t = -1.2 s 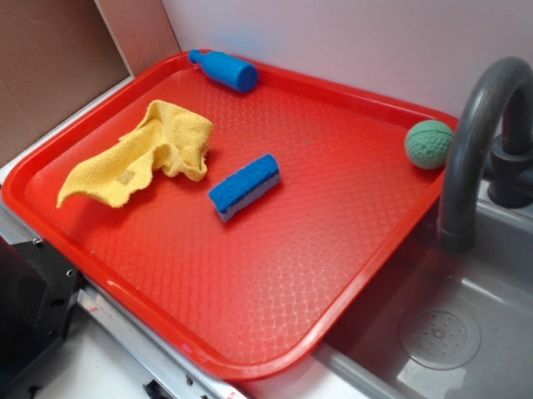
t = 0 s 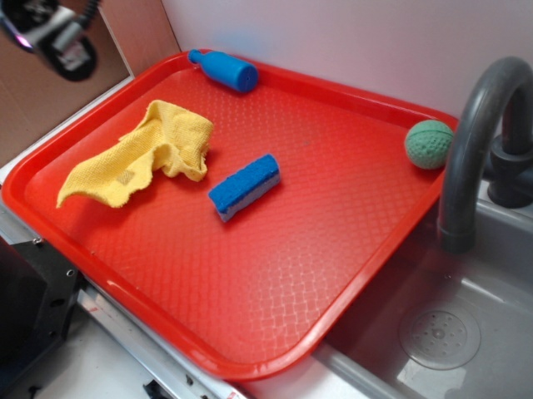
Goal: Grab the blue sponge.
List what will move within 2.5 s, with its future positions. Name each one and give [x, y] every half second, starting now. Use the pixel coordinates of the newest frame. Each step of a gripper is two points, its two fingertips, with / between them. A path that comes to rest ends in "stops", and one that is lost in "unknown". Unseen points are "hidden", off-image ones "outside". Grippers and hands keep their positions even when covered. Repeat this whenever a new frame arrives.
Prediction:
blue sponge: [245, 188] [245, 188] [245, 188] [245, 188] [249, 202] [244, 215]
robot's right gripper: [67, 46]/[100, 64] [176, 89]/[209, 111] [230, 129]/[264, 157] [256, 167]/[288, 201] [264, 196]/[296, 239] [264, 207]/[289, 238]

